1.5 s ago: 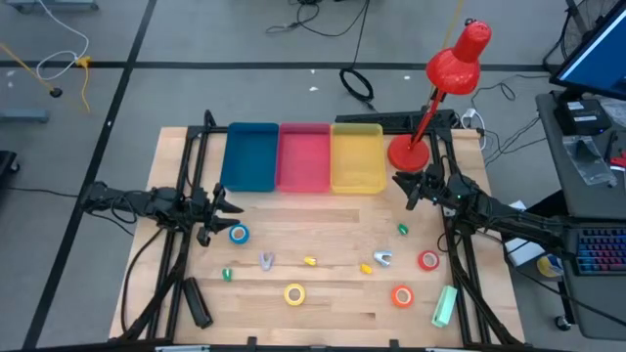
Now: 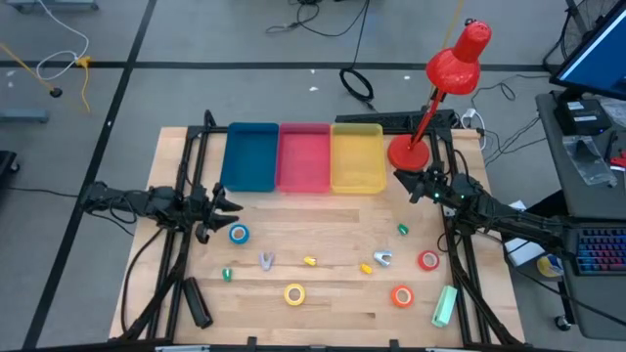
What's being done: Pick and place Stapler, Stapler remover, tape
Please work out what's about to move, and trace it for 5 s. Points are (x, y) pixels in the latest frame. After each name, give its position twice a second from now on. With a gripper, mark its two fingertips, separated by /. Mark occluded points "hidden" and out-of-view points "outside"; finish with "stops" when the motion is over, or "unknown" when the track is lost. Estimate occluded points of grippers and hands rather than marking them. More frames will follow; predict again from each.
robot's left gripper: (243, 209)/(240, 218) (241, 195)/(237, 200) (257, 221)/(259, 225) (214, 277)/(224, 279) (193, 295)/(204, 295) (194, 294)/(205, 294) (195, 296)/(206, 297) (187, 310)/(204, 313) (180, 306)/(204, 311) (177, 303)/(202, 308) (175, 301)/(201, 303)

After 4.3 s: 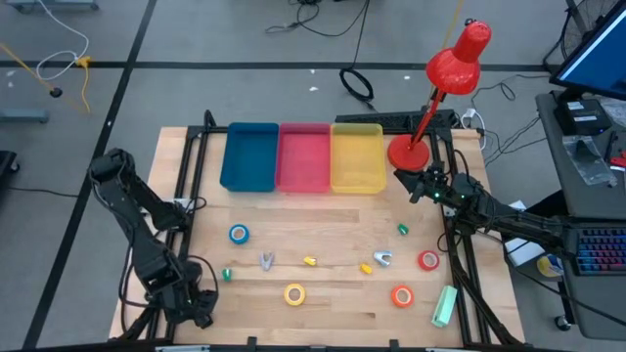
black stapler: (198, 302) (198, 302) (198, 302) (198, 302) (198, 302) (198, 302) hidden hidden hidden hidden (207, 287)
robot's left gripper: (177, 306)/(202, 311) (175, 302)/(201, 305) (175, 299)/(200, 302) (181, 300)/(207, 302) (177, 304)/(203, 304) (182, 295)/(208, 300) (185, 306)/(210, 313) (185, 307)/(208, 316) (198, 309)/(208, 313) (201, 311)/(210, 313) (199, 300)/(208, 301)

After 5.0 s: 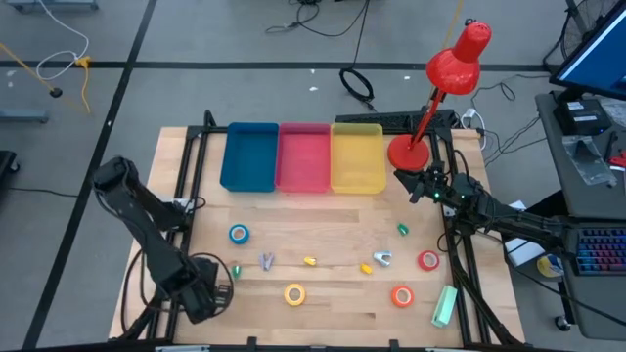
black stapler: (207, 287) (224, 269) (246, 239) (268, 209) (273, 183) (296, 168) (332, 159) (346, 140) (347, 128) stops
robot's left gripper: (199, 300)/(208, 301) (219, 280)/(227, 281) (245, 256)/(252, 258) (264, 220)/(270, 222) (275, 187)/(281, 188) (285, 179)/(292, 181) (329, 171)/(334, 173) (345, 149)/(351, 151) (344, 137)/(351, 139) stops

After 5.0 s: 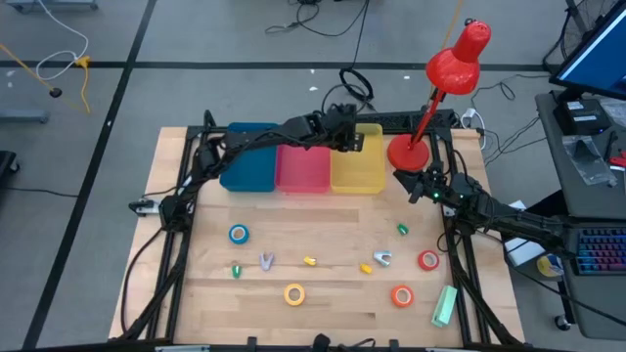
black stapler: (347, 130) (347, 137) (347, 143) (345, 145) (347, 152) (351, 161) (356, 170) (359, 179) (353, 183) (346, 183) (347, 183)
robot's left gripper: (345, 139)/(352, 140) (347, 153)/(353, 154) (344, 154)/(351, 154) (342, 156)/(349, 156) (343, 163)/(350, 163) (349, 164)/(356, 164) (348, 169)/(353, 174) (349, 184)/(353, 190) (338, 185)/(340, 193) (328, 186)/(330, 194) (330, 187)/(332, 195)
robot's right gripper: (395, 173)/(396, 171) (395, 173)/(396, 171) (395, 173)/(396, 171) (395, 173)/(396, 171) (395, 173)/(396, 171) (395, 172)/(397, 170) (397, 168)/(399, 166) (401, 160)/(403, 158) (388, 167)/(391, 162) (373, 173)/(376, 161) (359, 186)/(361, 169)

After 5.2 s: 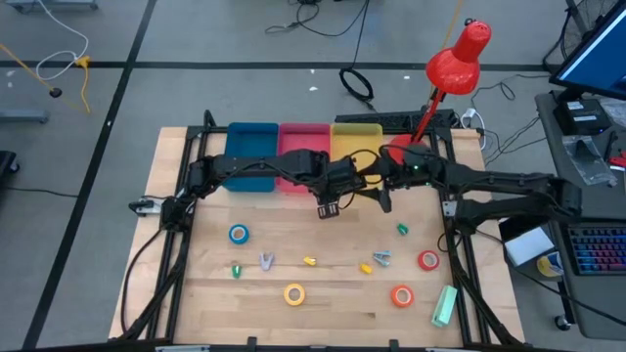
black stapler: (347, 183) (348, 183) (350, 187) (353, 186) (358, 164) (362, 149) (364, 151) (364, 153) (363, 159) stops
robot's left gripper: (330, 187)/(331, 195) (330, 187)/(332, 195) (331, 190)/(332, 198) (330, 182)/(333, 199) (316, 170)/(323, 193) (307, 141)/(321, 162) (307, 142)/(324, 161) (314, 149)/(329, 169) (321, 156)/(336, 176) (303, 161)/(318, 182) (277, 173)/(293, 193)
robot's right gripper: (355, 192)/(356, 176) (348, 192)/(349, 178) (349, 195)/(349, 187) (349, 193)/(349, 186) (353, 175)/(355, 167) (364, 154)/(370, 148) (366, 153)/(373, 150) (362, 153)/(369, 150) (362, 161)/(371, 158) (368, 146)/(376, 142) (384, 161)/(388, 157)

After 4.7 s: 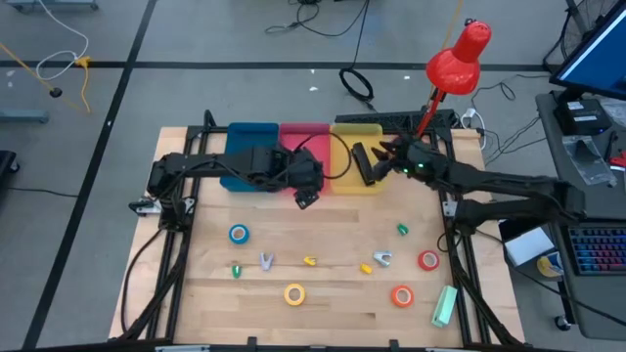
robot's left gripper: (291, 162)/(306, 182) (263, 183)/(280, 201) (240, 190)/(258, 203) stops
robot's right gripper: (374, 149)/(380, 145) (389, 167)/(391, 165) (390, 204)/(390, 204) (408, 256)/(408, 256) (449, 290)/(449, 290) (463, 298)/(463, 298) (452, 293)/(452, 293) (456, 295)/(453, 294) (460, 303)/(448, 297) stops

